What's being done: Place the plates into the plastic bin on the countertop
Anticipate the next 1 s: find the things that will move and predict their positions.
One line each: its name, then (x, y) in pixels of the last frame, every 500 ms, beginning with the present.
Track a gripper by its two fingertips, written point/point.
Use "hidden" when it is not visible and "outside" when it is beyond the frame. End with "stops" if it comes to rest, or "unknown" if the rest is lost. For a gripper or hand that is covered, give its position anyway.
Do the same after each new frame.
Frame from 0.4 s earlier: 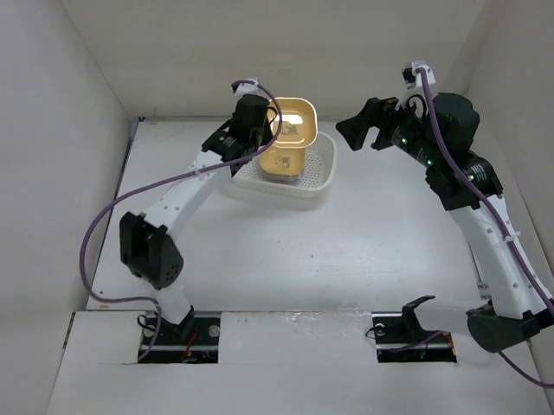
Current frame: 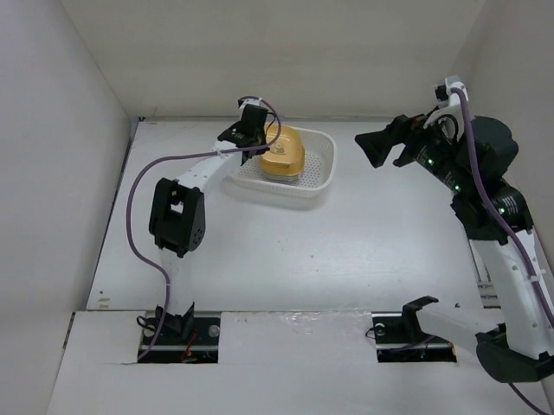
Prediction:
robot's left gripper: (259, 147)/(260, 147) (253, 149)/(281, 144) (195, 149)/(229, 135)
robot's right gripper: (357, 135)/(386, 125) (355, 138)/(384, 128) (365, 173)/(397, 167)

